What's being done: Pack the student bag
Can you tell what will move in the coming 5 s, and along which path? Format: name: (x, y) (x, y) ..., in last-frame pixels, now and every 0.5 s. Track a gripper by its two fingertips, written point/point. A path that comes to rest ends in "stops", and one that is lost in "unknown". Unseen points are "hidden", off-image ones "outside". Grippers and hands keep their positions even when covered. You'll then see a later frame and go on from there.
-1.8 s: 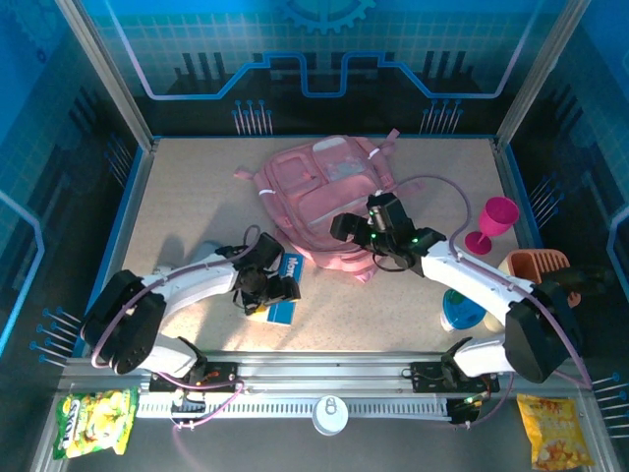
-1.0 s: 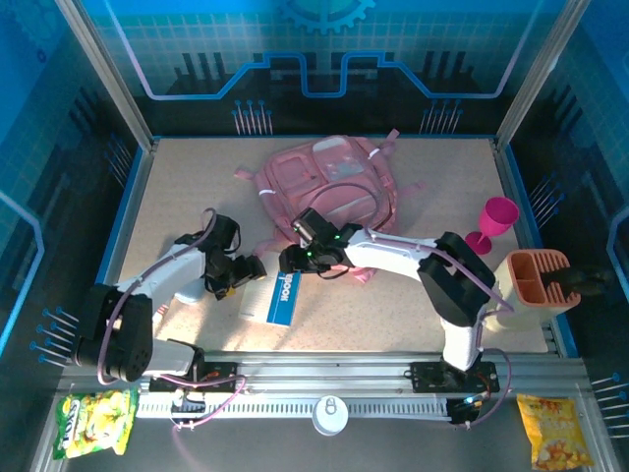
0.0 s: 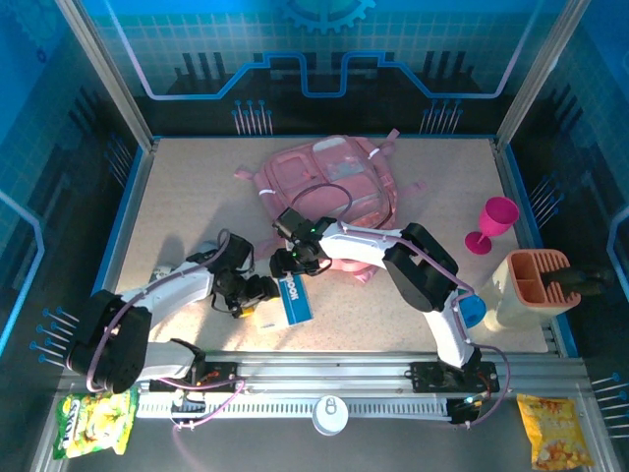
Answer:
blue and white notebook: (278, 294) (280, 296) (280, 296) (282, 294) (282, 291) (280, 277) (275, 225) (275, 189) (280, 182) (305, 184) (362, 185)
robot's left gripper: (255, 310)/(276, 299) (248, 306)/(264, 296) (250, 306)/(264, 297) (256, 305)/(269, 296) (265, 296)/(272, 290) (260, 283)/(261, 283) (254, 235)/(255, 235) (270, 185)/(270, 185) (274, 185)/(274, 185) (273, 197)/(276, 190) (291, 214)/(315, 205)
robot's right gripper: (278, 274)/(296, 272) (283, 278)/(295, 277) (284, 280)/(296, 278) (285, 279)/(298, 277) (290, 277)/(300, 276) (290, 272)/(305, 270) (315, 229)/(337, 237) (315, 207)/(324, 226) (309, 198)/(312, 215) (314, 202)/(314, 204) (370, 197)/(371, 197)

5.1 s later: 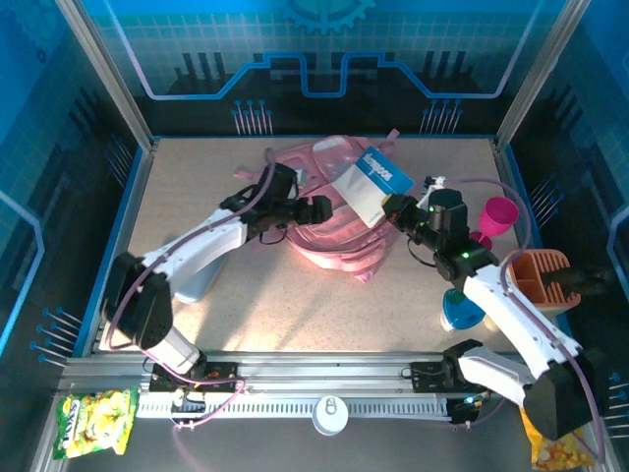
blue and white notebook: (374, 186) (409, 201) (427, 206) (415, 210) (381, 210) (357, 199) hidden hidden hidden hidden hidden
robot's left gripper: (301, 214)/(327, 210) (334, 218)/(352, 229) (340, 218)/(345, 221) (330, 179)/(331, 180) (331, 173)/(332, 174) (330, 171)/(331, 172) (328, 170)/(329, 170) (324, 186)/(342, 189) (267, 209)/(285, 201) (260, 219)/(274, 208) (270, 211)/(274, 207)
robot's right gripper: (385, 200)/(386, 201) (418, 213)/(419, 214) (434, 219)/(435, 220) (438, 224)/(439, 224) (389, 217)/(390, 218) (366, 209)/(367, 211) (347, 206)/(358, 222) (382, 217)/(399, 233) (379, 223)/(398, 237) (357, 239)/(377, 251) (350, 246)/(369, 259)

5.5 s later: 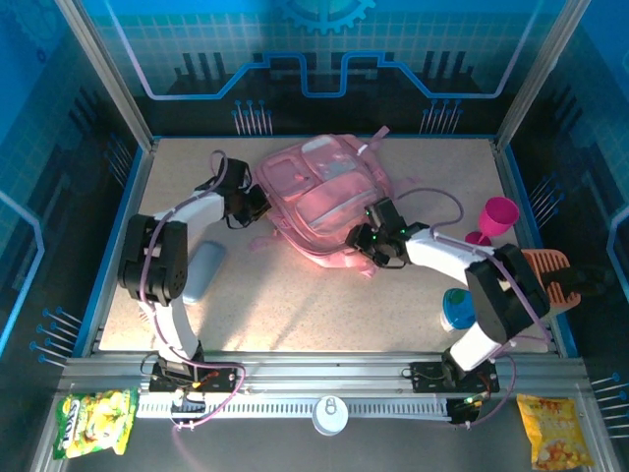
pink backpack: (324, 200) (309, 192) (309, 193) (310, 193) (311, 194) (311, 194) (311, 194) (312, 194) (312, 194) (311, 189) (296, 189)
robot's left gripper: (268, 210)/(268, 210) (270, 235)/(270, 235) (274, 233)/(274, 233) (276, 230)/(276, 230) (277, 230)/(277, 230) (277, 229)/(277, 229) (278, 230)/(278, 229) (278, 231)/(278, 230) (277, 230)/(277, 230) (273, 221)/(273, 221) (248, 224)/(257, 211)
robot's right gripper: (352, 241)/(366, 250) (356, 208)/(375, 214) (317, 245)/(336, 243) (288, 252)/(300, 251) (295, 243)/(306, 243) (298, 240)/(303, 239) (306, 242)/(308, 242) (343, 244)/(345, 244) (340, 240)/(341, 240) (361, 239)/(362, 239) (315, 247)/(315, 247)

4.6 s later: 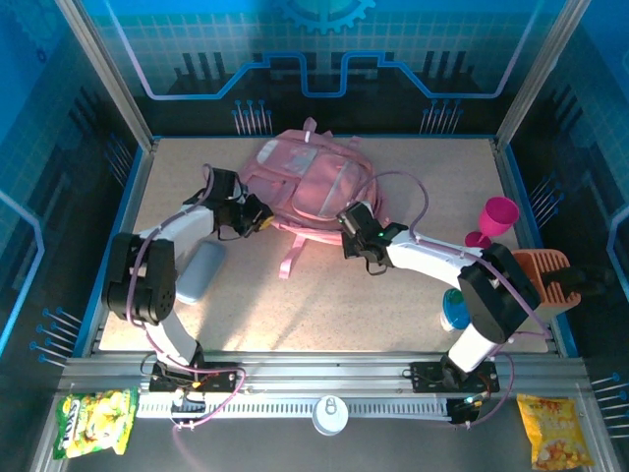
pink backpack: (311, 188) (293, 189) (289, 191) (287, 193) (288, 192) (289, 192) (297, 193) (319, 197) (327, 198) stops
robot's left gripper: (271, 219)/(272, 217) (248, 231)/(257, 216) (264, 244)/(271, 228) (272, 241)/(273, 238) (273, 239)/(273, 238) (273, 239)/(274, 238) (278, 237)/(278, 236) (276, 225)/(278, 222) (258, 236)/(271, 221) (271, 248)/(285, 236) (278, 245)/(279, 243)
robot's right gripper: (358, 239)/(358, 239) (303, 248)/(304, 248) (289, 251)/(290, 250) (295, 251)/(295, 251) (293, 250)/(298, 248) (316, 248)/(317, 248) (349, 239)/(350, 239) (333, 264)/(334, 264) (299, 261)/(300, 261) (299, 262)/(300, 262) (321, 259)/(322, 258)

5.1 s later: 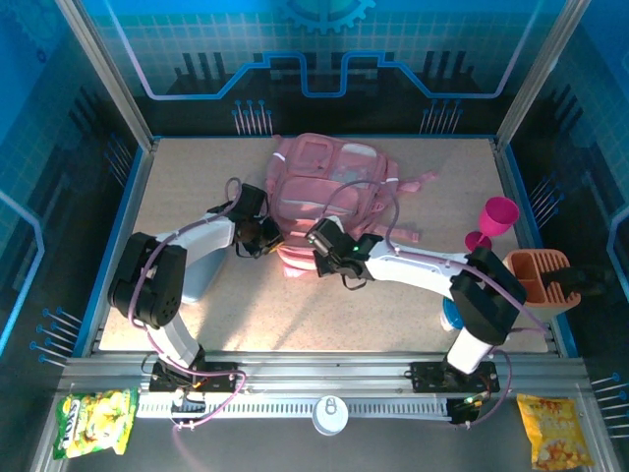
robot's left gripper: (277, 245)/(279, 243) (275, 237)/(276, 236) (272, 236)/(273, 235) (263, 237)/(264, 236) (259, 237)/(261, 236) (262, 239)/(267, 235) (286, 236)/(302, 239) (307, 244)/(318, 252) (315, 251)/(317, 253) (318, 251)/(319, 251) (320, 247)/(320, 248)
robot's right gripper: (329, 256)/(330, 256) (353, 244)/(354, 244) (357, 238)/(358, 238) (332, 256)/(332, 256) (343, 260)/(343, 260) (350, 249)/(352, 248) (351, 250)/(351, 249) (352, 251)/(353, 250) (351, 252)/(352, 252) (335, 261)/(335, 261) (350, 254)/(351, 254)

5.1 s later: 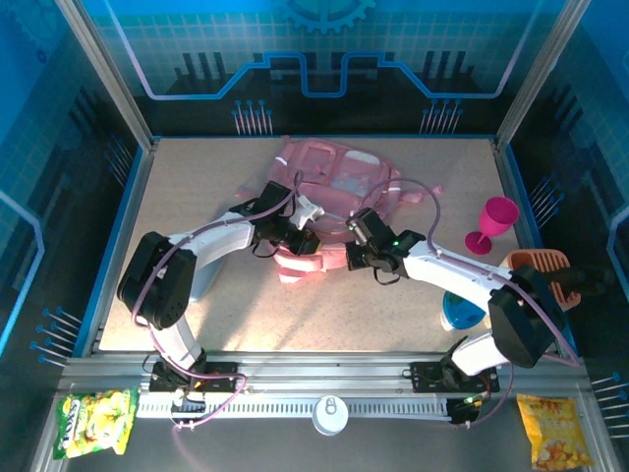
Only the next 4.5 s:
robot's left gripper: (319, 247)/(319, 247) (314, 248)/(314, 248) (319, 261)/(321, 262) (325, 248)/(344, 254) (308, 252)/(326, 242) (312, 244)/(321, 234) (313, 239)/(317, 233) (300, 221)/(300, 221) (295, 211)/(295, 211) (289, 209)/(289, 209)
robot's right gripper: (357, 251)/(357, 251) (386, 233)/(387, 233) (387, 217)/(403, 219) (382, 231)/(400, 239) (370, 232)/(387, 241) (361, 233)/(377, 242) (357, 235)/(373, 243) (362, 212)/(380, 219) (356, 199)/(376, 208) (350, 208)/(367, 215)

